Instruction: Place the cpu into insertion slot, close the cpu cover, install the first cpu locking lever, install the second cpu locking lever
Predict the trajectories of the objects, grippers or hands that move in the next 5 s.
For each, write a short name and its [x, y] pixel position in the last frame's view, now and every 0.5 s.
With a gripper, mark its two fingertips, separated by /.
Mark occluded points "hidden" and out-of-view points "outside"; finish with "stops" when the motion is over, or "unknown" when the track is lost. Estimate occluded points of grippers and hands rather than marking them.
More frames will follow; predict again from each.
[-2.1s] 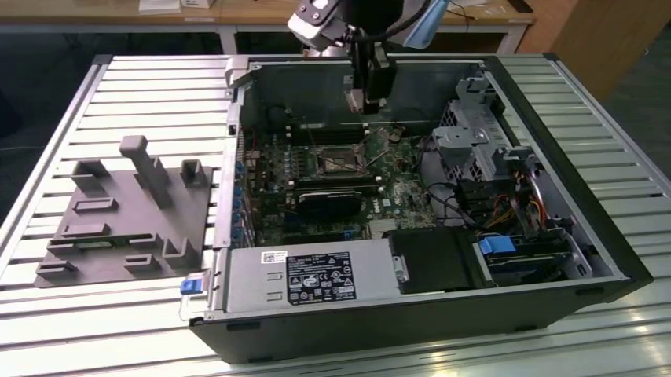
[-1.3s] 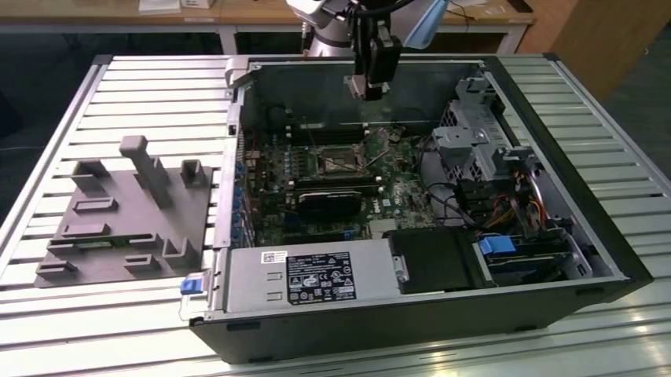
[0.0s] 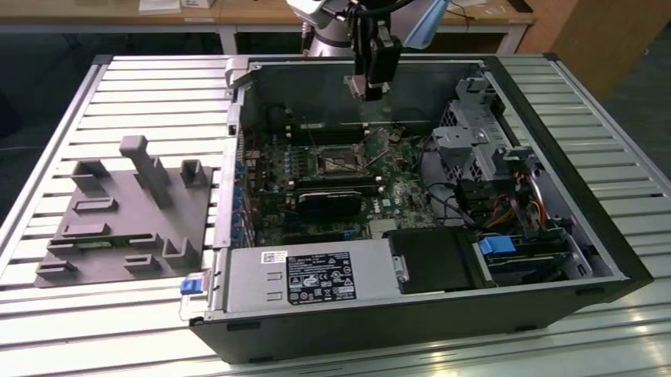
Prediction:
cpu chip: [370, 87] [370, 88] [369, 89] [368, 91] [367, 94] [365, 96] [364, 99] stops
gripper: [372, 110]/[363, 89] [371, 110]/[363, 90] [370, 113]/[364, 92] [369, 114]/[363, 93] [367, 116]/[361, 95] [365, 119]/[359, 98] [365, 122]/[359, 101] stops

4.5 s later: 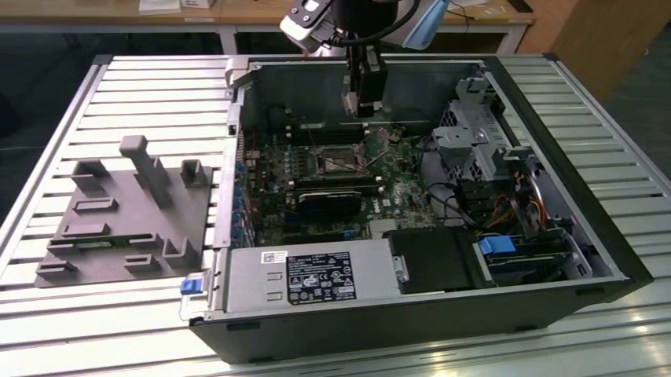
cpu chip: [363, 103] [363, 103] [363, 105] [362, 109] [361, 113] [361, 113] [360, 114] [359, 115] stops
gripper: [364, 125]/[358, 105] [364, 125]/[358, 105] [364, 126]/[358, 106] [363, 129]/[358, 109] [363, 134]/[357, 113] [363, 134]/[357, 113] [363, 134]/[357, 113] [361, 135]/[356, 114] stops

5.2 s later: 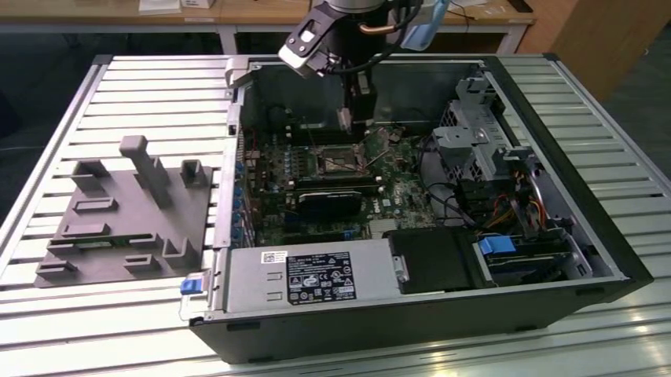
cpu chip: [356, 119] [355, 122] [353, 125] [351, 128] [350, 130] [349, 132] [348, 135] [347, 137] stops
gripper: [358, 138]/[352, 118] [357, 140]/[351, 120] [355, 142]/[350, 123] [353, 145]/[348, 125] [352, 147]/[347, 128] [351, 149]/[346, 130] [350, 152]/[345, 133] [347, 157]/[342, 138] stops

